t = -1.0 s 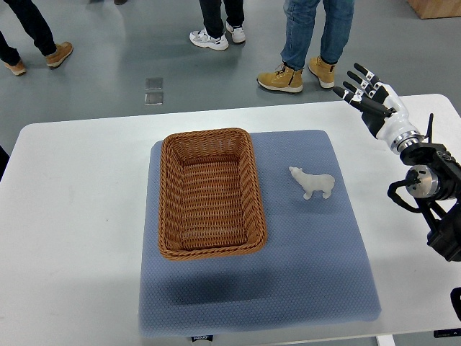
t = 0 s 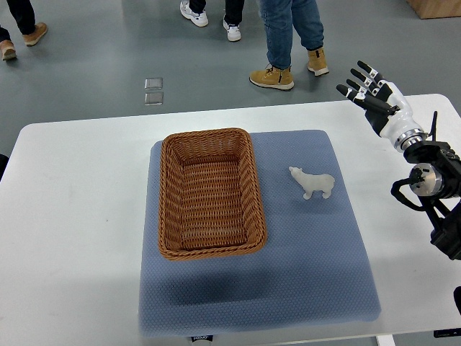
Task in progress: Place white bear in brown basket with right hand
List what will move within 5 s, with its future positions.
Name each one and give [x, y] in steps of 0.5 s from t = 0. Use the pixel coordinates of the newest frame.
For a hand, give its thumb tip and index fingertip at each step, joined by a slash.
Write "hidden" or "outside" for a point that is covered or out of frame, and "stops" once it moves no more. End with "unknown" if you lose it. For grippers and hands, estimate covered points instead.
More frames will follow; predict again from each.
white and black robot hand: [338, 87]/[359, 63] [338, 88]/[359, 63] [331, 93]/[349, 61] [314, 117]/[320, 70] [308, 150]/[298, 99] [315, 179]/[294, 134] [320, 199]/[291, 164] [318, 192]/[295, 170] [316, 186]/[297, 167] [328, 183]/[305, 162] [330, 192]/[308, 171]

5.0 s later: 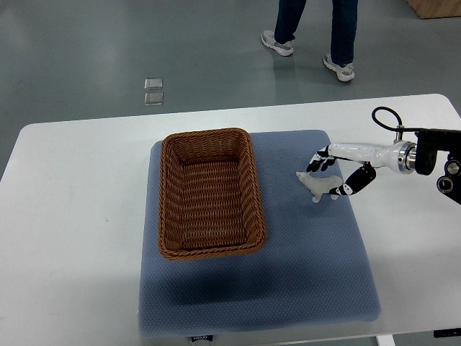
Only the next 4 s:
white toy bear: [321, 185] [321, 185] [320, 175] [309, 161] [256, 138] [221, 166] [203, 200] stops
white and black robot hand: [330, 192]/[308, 171] [330, 199]/[310, 174] [326, 186]/[311, 163] [312, 171]/[301, 150] [262, 149]/[248, 127] [246, 158]/[217, 125] [255, 146]/[230, 98] [278, 105]/[284, 60] [297, 99]/[317, 64]

